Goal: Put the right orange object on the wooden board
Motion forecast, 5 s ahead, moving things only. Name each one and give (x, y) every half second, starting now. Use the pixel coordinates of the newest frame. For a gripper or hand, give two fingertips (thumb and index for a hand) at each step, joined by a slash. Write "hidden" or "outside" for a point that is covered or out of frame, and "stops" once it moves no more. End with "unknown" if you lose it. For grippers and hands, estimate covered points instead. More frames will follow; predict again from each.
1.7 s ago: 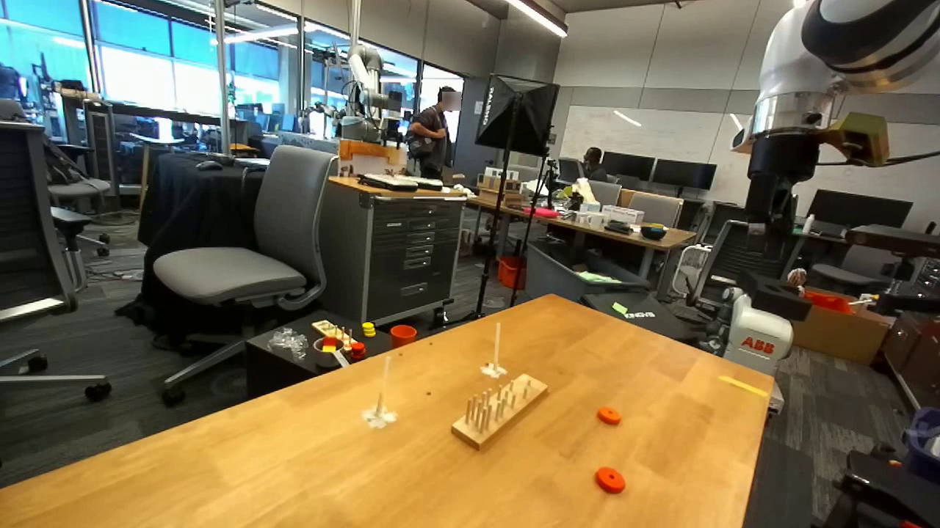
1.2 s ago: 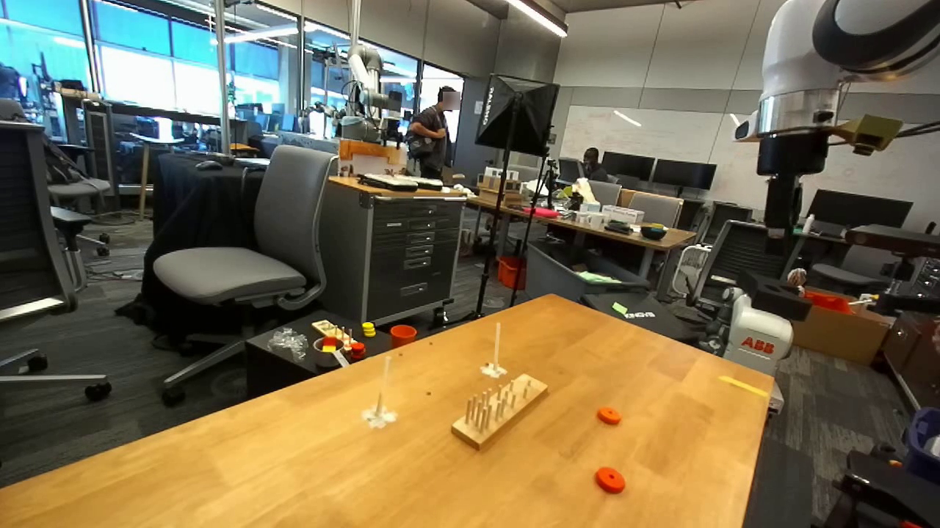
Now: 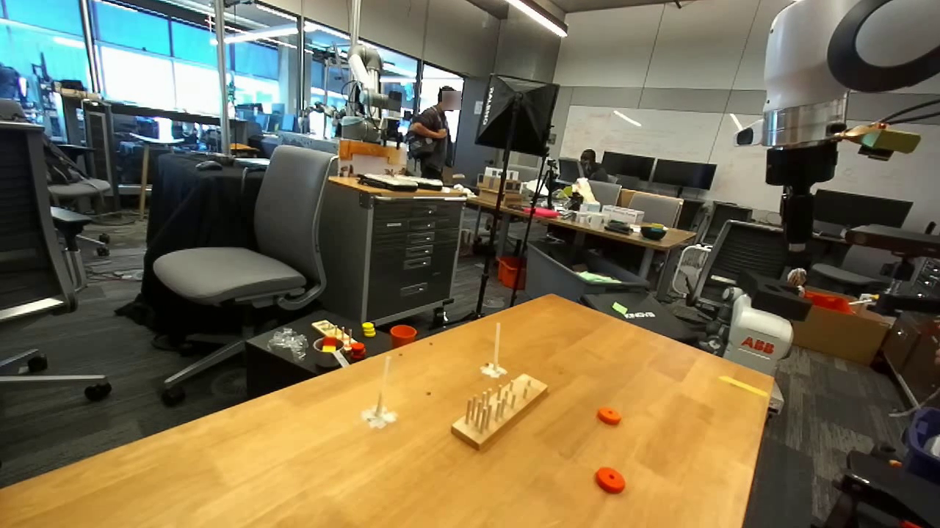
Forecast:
operator's hand: outside outside outside outside (929, 327)/(917, 346) (934, 350)/(921, 367) (937, 349)/(925, 364) (937, 347)/(924, 363) (938, 358)/(926, 375) (935, 360)/(923, 377) (927, 352)/(911, 369)
gripper: (791, 248)/(795, 265) (754, 254)/(747, 272) (721, 289)/(709, 311) (713, 299)/(699, 322) (697, 321)/(693, 343) (675, 327)/(674, 352) (658, 351)/(658, 378) (649, 353)/(650, 382) (624, 383)/(623, 413) (621, 398)/(618, 428) (630, 387)/(639, 423)

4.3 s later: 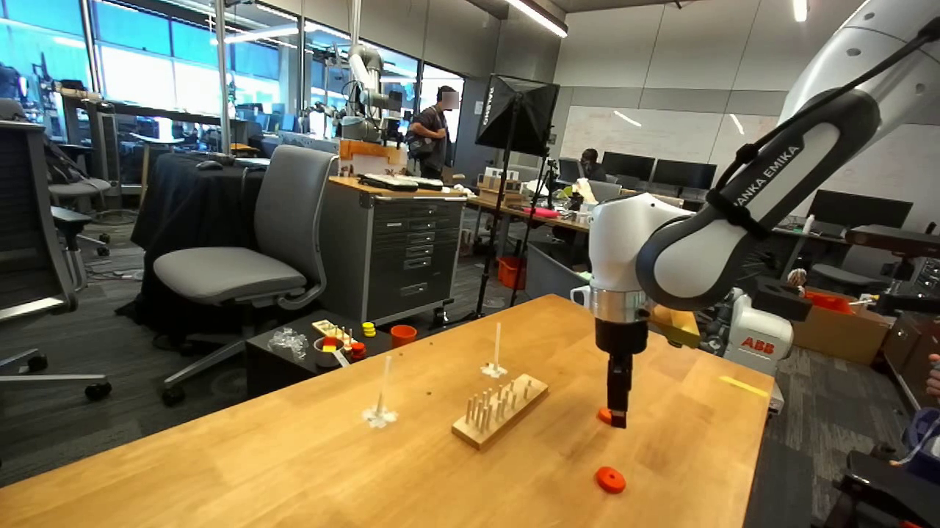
operator's hand: (938, 364)/(928, 381) (931, 356)/(917, 373) (923, 348)/(905, 364) (918, 342)/(900, 359) (914, 359)/(897, 376) (919, 368)/(903, 386) (927, 364)/(910, 378) (931, 340)/(918, 344) (938, 327)/(927, 330) (935, 323)/(920, 325) (927, 331)/(911, 342)
gripper: (621, 396)/(619, 426) (622, 394)/(623, 426) (631, 388)/(641, 425) (622, 390)/(627, 426) (613, 391)/(614, 426) (602, 394)/(601, 429) (600, 399)/(600, 434) (601, 400)/(600, 435) (594, 403)/(595, 438) (590, 400)/(592, 436) (586, 388)/(589, 424)

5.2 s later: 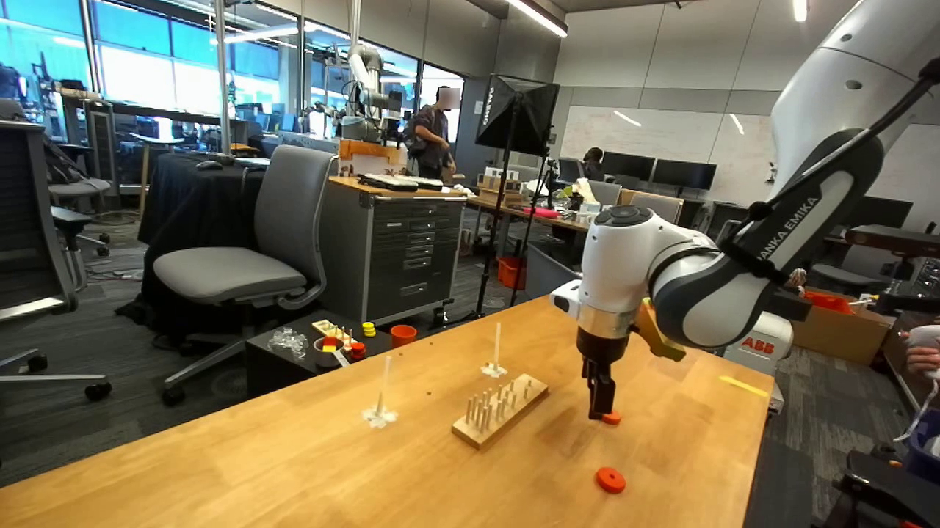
operator's hand: (922, 334)/(906, 351) (921, 341)/(905, 357) (921, 346)/(907, 365) (928, 352)/(917, 371) (934, 355)/(926, 376) (936, 351)/(927, 372) outside outside outside outside outside
gripper: (586, 379)/(594, 418) (587, 383)/(595, 422) (584, 386)/(594, 425) (584, 395)/(599, 433) (594, 401)/(612, 439) (597, 404)/(615, 442) (601, 401)/(617, 437) (602, 400)/(618, 436) (608, 406)/(628, 441) (611, 409)/(629, 436) (612, 413)/(622, 427)

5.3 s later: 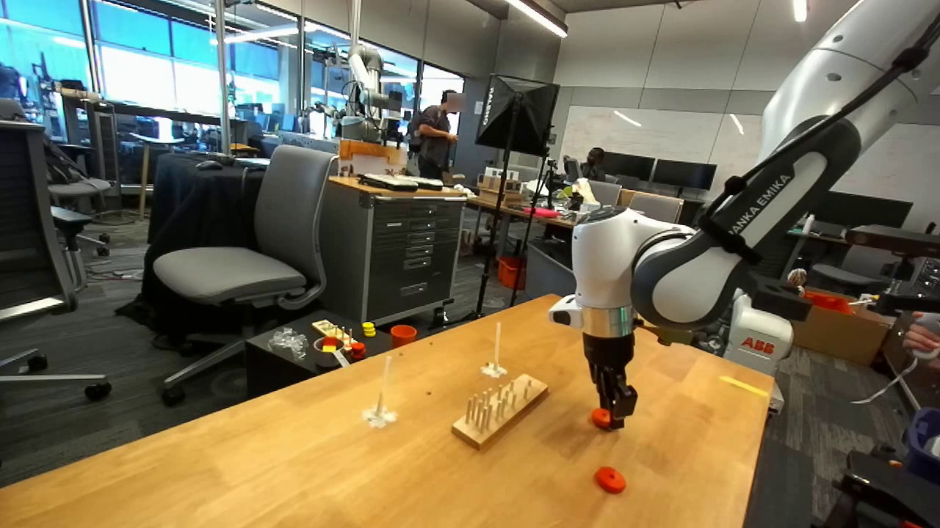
orange disc: (604, 418) (586, 405) (562, 381) (544, 368) (534, 380) (529, 384) (526, 387) (526, 387) (528, 391) stops
operator's hand: (925, 318)/(906, 336) (892, 322)/(872, 338) (863, 339)/(843, 353) (861, 362)/(839, 369) (866, 369)/(847, 379) (870, 372)/(851, 381) (873, 375)/(854, 384) (877, 376)/(858, 386) (879, 378)/(861, 389) (881, 360)/(861, 364) (880, 314)/(858, 322)
gripper: (607, 412)/(616, 426) (589, 401)/(597, 415) (567, 377)/(572, 390) (553, 366)/(553, 378) (544, 376)/(543, 389) (538, 381)/(536, 394) (536, 383)/(533, 395) (536, 383)/(534, 395) (538, 384)/(535, 395) (541, 393)/(538, 405) (537, 376)/(531, 401)

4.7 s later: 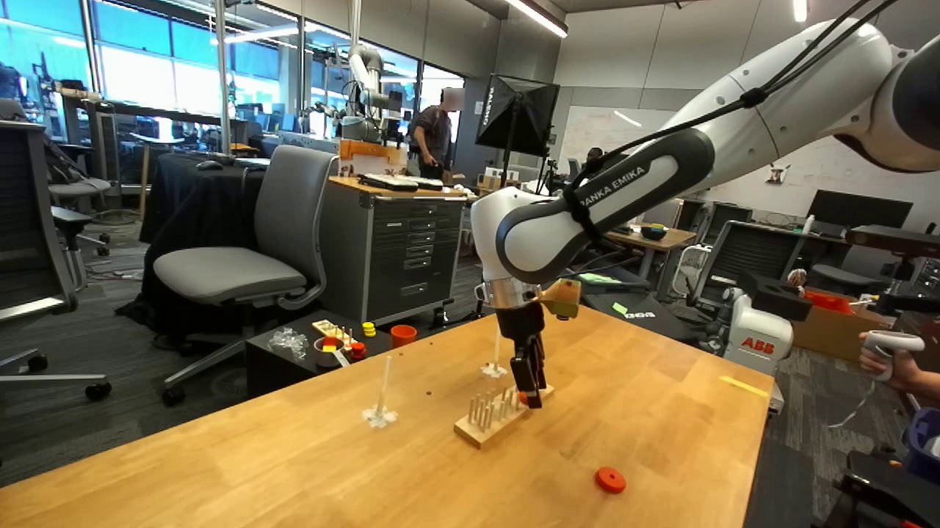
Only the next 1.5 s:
operator's hand: (883, 342)/(861, 337) (877, 290)/(855, 309) (879, 268)/(857, 286) (881, 265)/(859, 285)
gripper: (541, 389)/(536, 406) (530, 364)/(524, 391) (525, 329)/(519, 357) (542, 319)/(540, 346)

